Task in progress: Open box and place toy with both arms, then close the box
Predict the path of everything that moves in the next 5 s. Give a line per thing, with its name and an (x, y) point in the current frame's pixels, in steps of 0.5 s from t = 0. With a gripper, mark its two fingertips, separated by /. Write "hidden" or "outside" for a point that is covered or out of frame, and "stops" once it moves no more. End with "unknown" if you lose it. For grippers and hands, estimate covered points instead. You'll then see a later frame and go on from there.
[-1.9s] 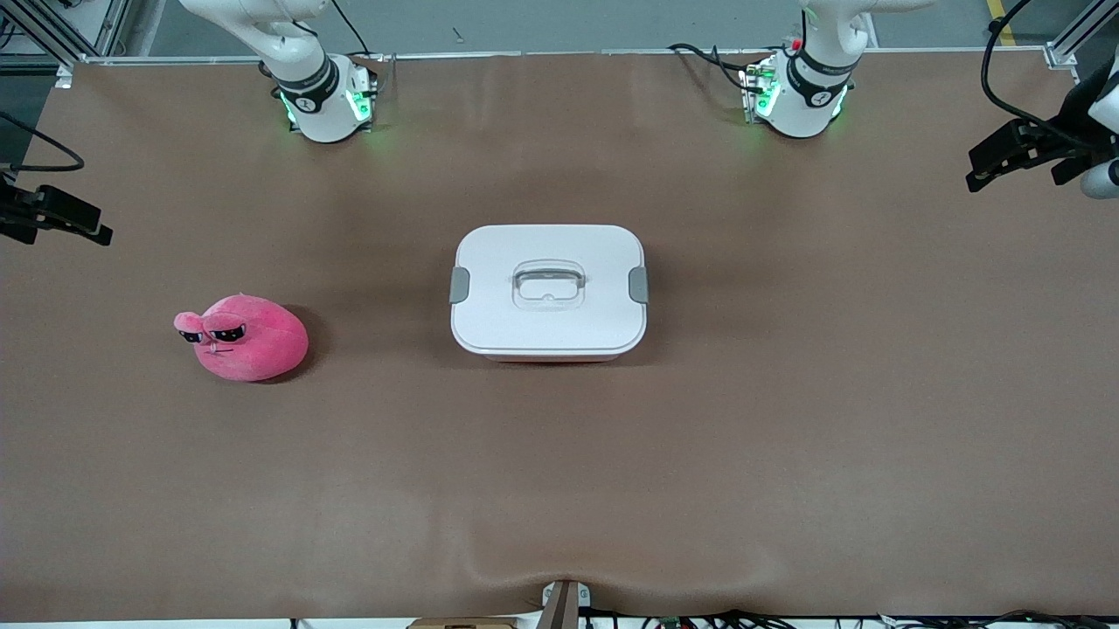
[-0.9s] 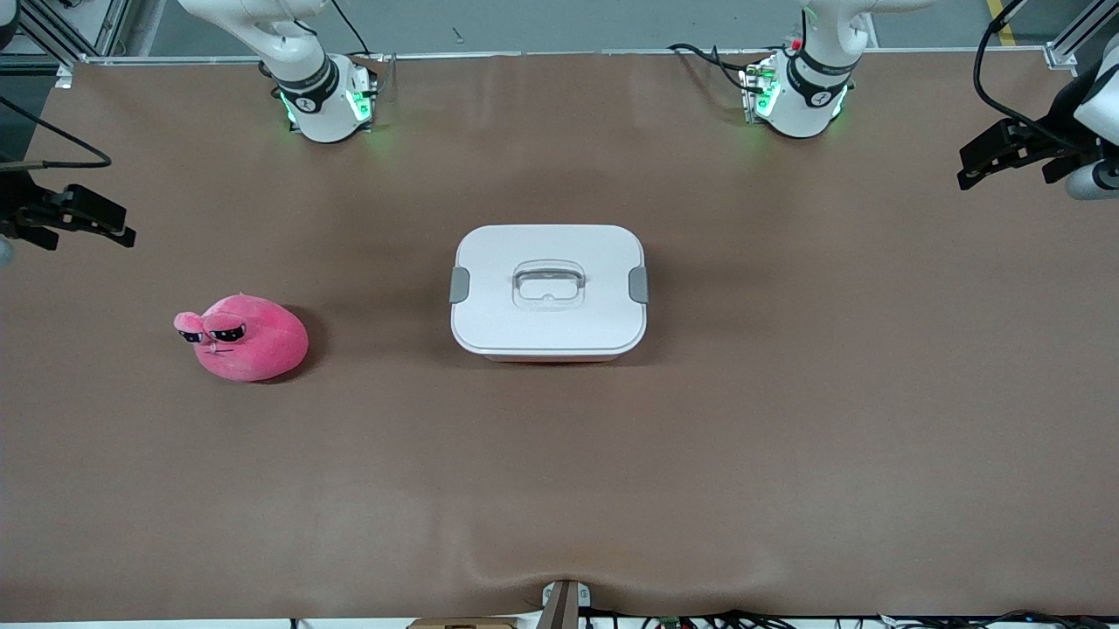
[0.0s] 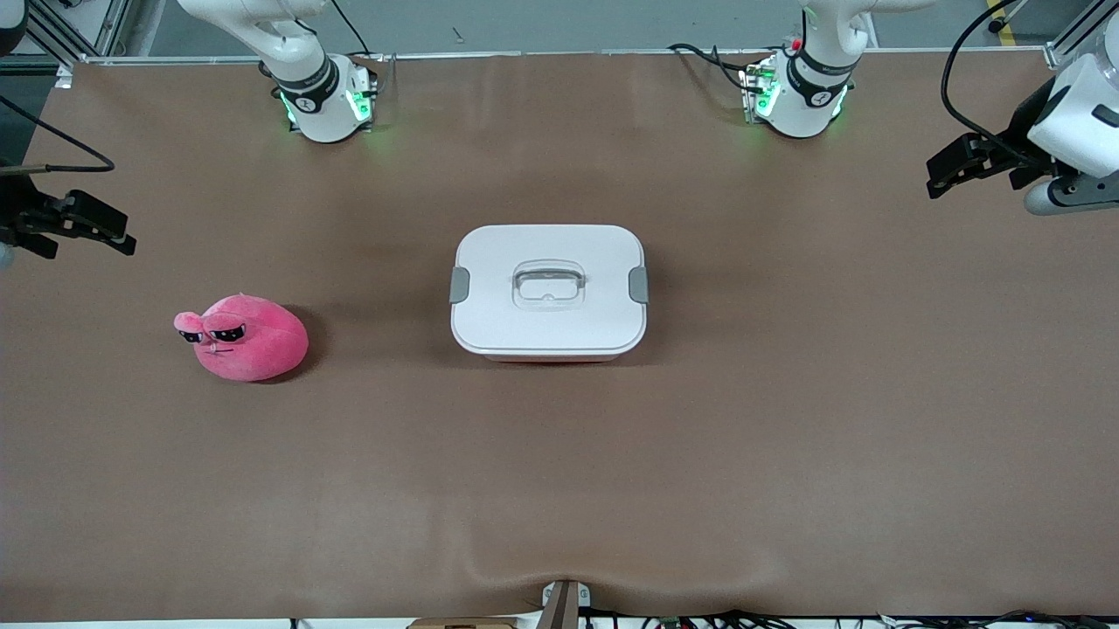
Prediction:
robot's left gripper: (933, 192)/(1009, 184) (930, 197)/(1005, 188) (895, 195)/(969, 186) (833, 189)/(902, 168) (749, 197)/(808, 165) (665, 217)/(709, 175) (614, 244)/(640, 195) (586, 269)/(603, 223) (585, 274)/(588, 229) (569, 273)/(569, 236) (560, 274)/(559, 251)
robot's right gripper: (55, 251)/(128, 247) (42, 249)/(114, 248) (58, 255)/(127, 254) (101, 283)/(165, 277) (136, 306)/(195, 300) (166, 313)/(219, 305) (178, 318)/(226, 311) (187, 323)/(231, 316) (194, 322)/(233, 316) (206, 321)/(232, 316) (215, 322)/(219, 321)

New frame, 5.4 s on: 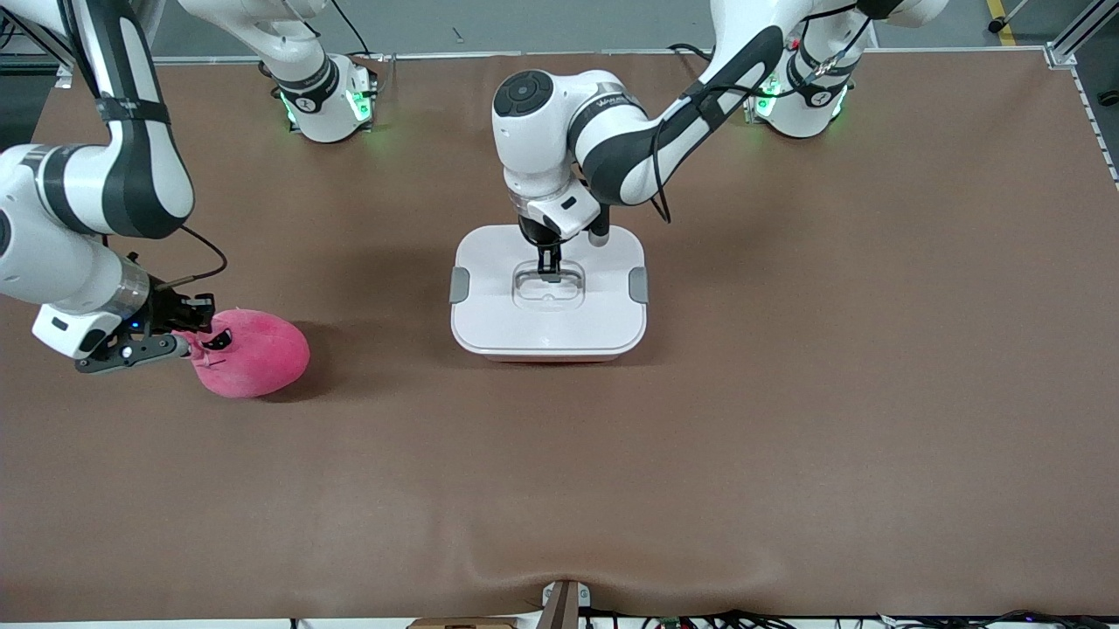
pink plush toy: (248, 353) (229, 352) (224, 348) (241, 343) (264, 339) (301, 330) (354, 316) (407, 301) (447, 285) (470, 271) (472, 272)
white box lid with grey handle: (549, 288) (549, 288) (549, 288) (555, 284) (564, 279) (603, 277) (677, 278) (750, 279) (794, 278) (808, 276) (807, 275)
robot's left gripper: (554, 280)/(555, 258) (551, 280)/(552, 267) (552, 278)/(552, 275) (551, 279)/(551, 276) (553, 266)/(553, 263) (614, 277)/(614, 273) (708, 311)/(709, 307) (774, 298)/(777, 294) (805, 277)/(808, 273) stops
robot's right gripper: (201, 327)/(205, 326) (176, 327)/(180, 325) (169, 319)/(173, 317) (201, 308)/(205, 306) (228, 308)/(230, 304) (262, 305)/(263, 301) (333, 292)/(333, 288) (389, 265)/(388, 261) (410, 253)/(409, 249) (442, 233)/(440, 230) (447, 232)/(445, 229)

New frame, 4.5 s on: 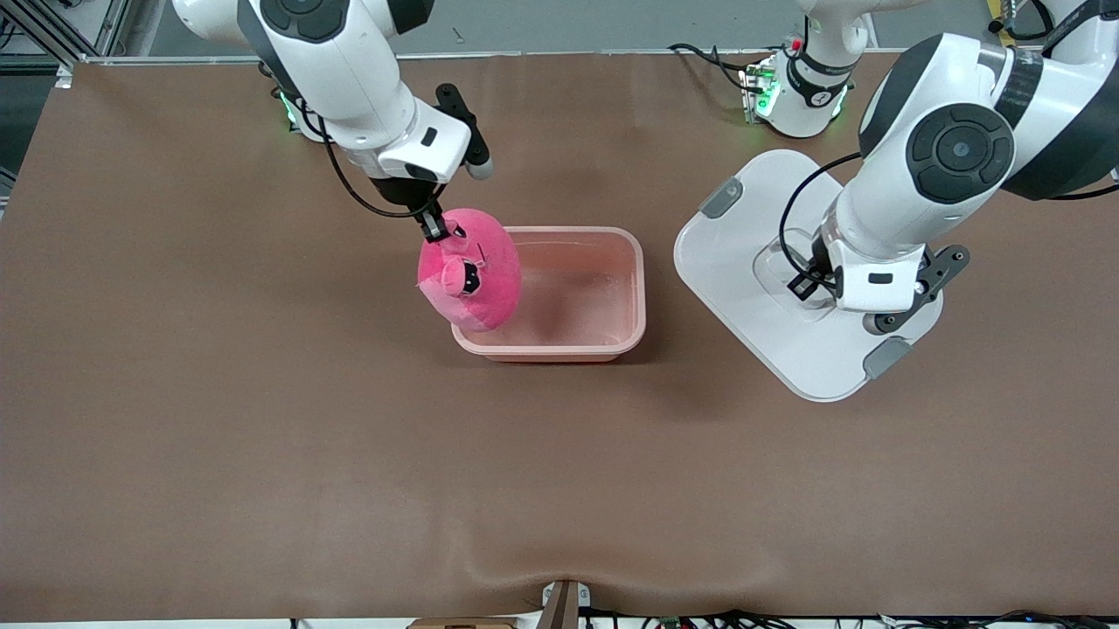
pink plush toy: (470, 271) (472, 272) (473, 272) (516, 283) (561, 302) (564, 306) (565, 306) (565, 306) (565, 306) hidden hidden
white box lid with grey handle: (808, 276) (807, 275) (806, 273) (801, 272) (791, 269) (786, 267) (750, 261) (726, 263) (709, 270) (683, 273) (648, 275)
robot's left gripper: (810, 278)/(814, 275) (800, 273)/(803, 270) (815, 278)/(819, 275) (809, 276)/(812, 273) (793, 271)/(796, 268) (791, 270)/(794, 267) (754, 262)/(757, 258) (734, 264)/(737, 261) (721, 269)/(724, 265) (692, 278)/(693, 274) (666, 272)/(666, 268)
robot's right gripper: (441, 234)/(439, 231) (446, 232)/(445, 229) (450, 233)/(449, 230) (455, 242)/(447, 226) (448, 258)/(427, 209) (313, 288)/(310, 228) (189, 314)/(212, 252) (95, 303)/(150, 249) (38, 287)/(115, 251) (37, 246)/(109, 234) (20, 235)/(91, 237)

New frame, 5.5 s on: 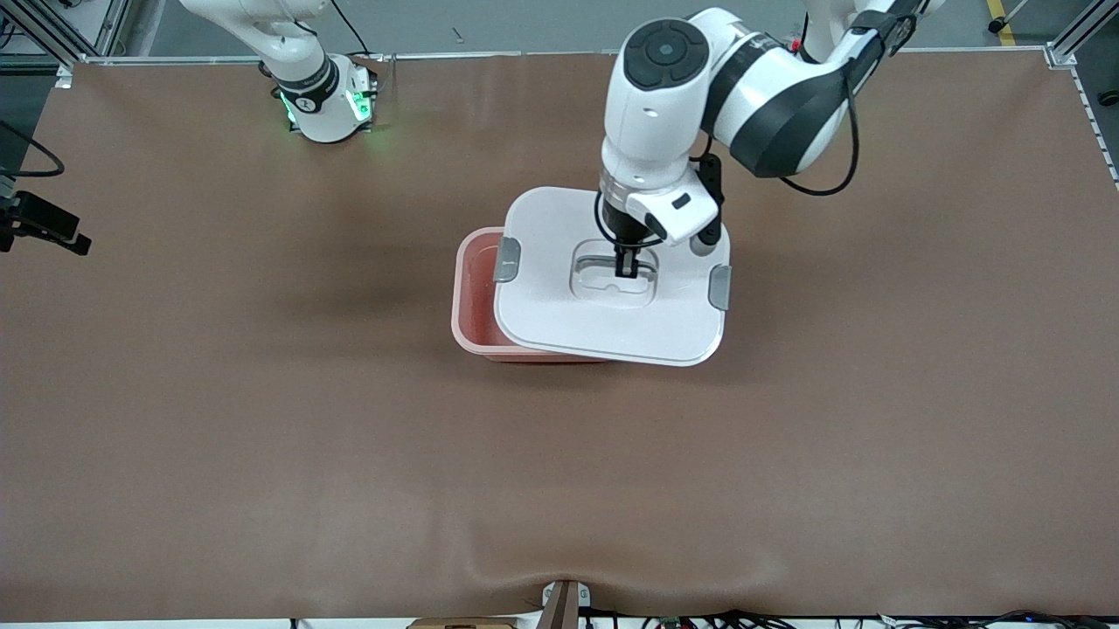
white box lid with grey handle: (612, 276) (593, 280) (573, 284) (554, 288) stops
robot's left gripper: (619, 268)/(620, 264) (574, 258)/(574, 254) (564, 269)/(564, 266) (557, 277)/(557, 274) stops
robot's right gripper: (10, 244)/(82, 247) (25, 256)/(97, 258) (29, 258)/(102, 258) (23, 258)/(98, 258) (32, 262)/(105, 262) stops

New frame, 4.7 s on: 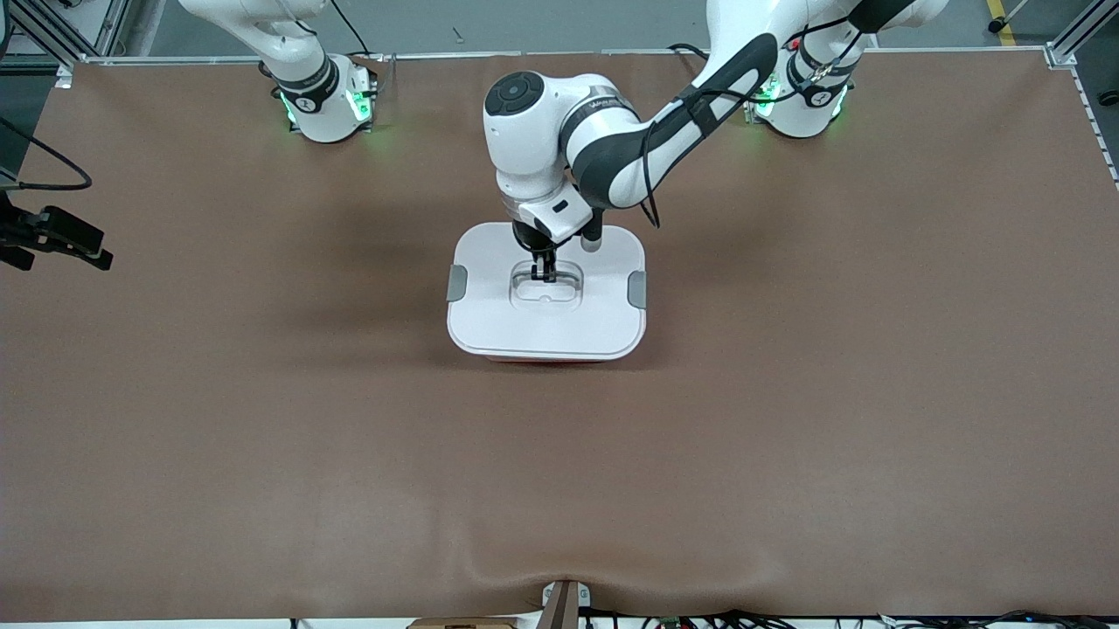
robot's left gripper: (549, 279)/(549, 276) (551, 277)/(551, 274) (551, 277)/(551, 274) (551, 278)/(552, 275) (559, 288)/(560, 273) (557, 282)/(565, 236) (639, 302)/(661, 250) (722, 335)/(759, 289) (741, 328)/(790, 290) (787, 330)/(840, 297) (852, 314)/(917, 292)

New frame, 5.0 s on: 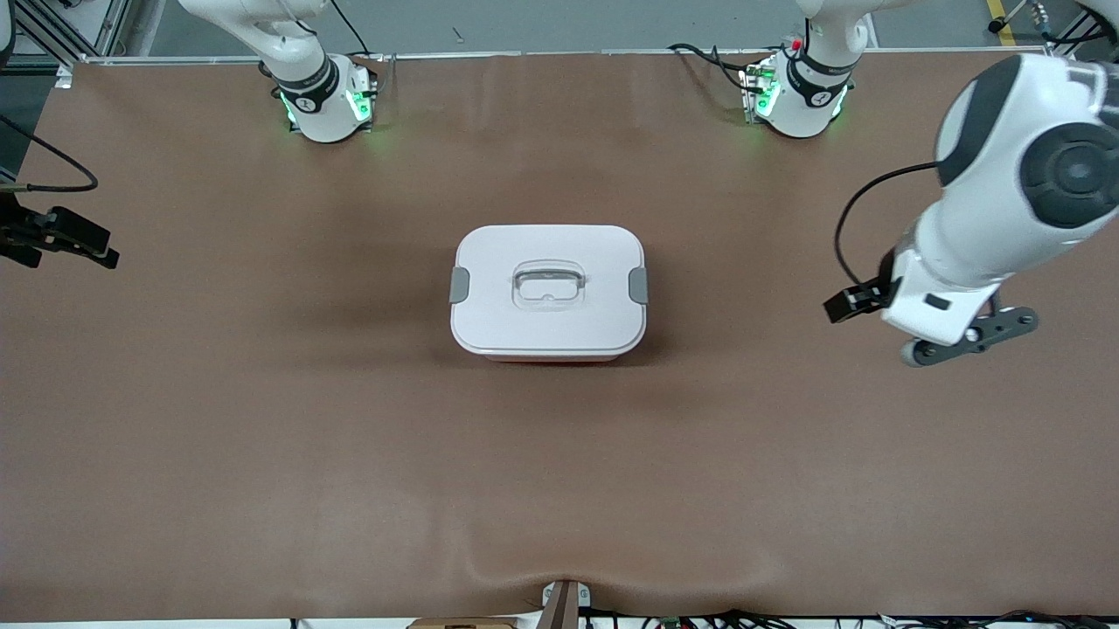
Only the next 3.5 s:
robot's left gripper: (842, 315)/(906, 292) (873, 300)/(941, 278) (880, 291)/(950, 268) (923, 261)/(998, 245) (930, 213)/(1001, 200) (925, 203)/(996, 190) (925, 203)/(997, 193) (939, 204)/(1012, 195)
robot's right gripper: (38, 260)/(111, 261) (45, 257)/(116, 258) (59, 253)/(129, 257) (42, 256)/(116, 254) (39, 267)/(113, 265) (55, 277)/(127, 274) stops

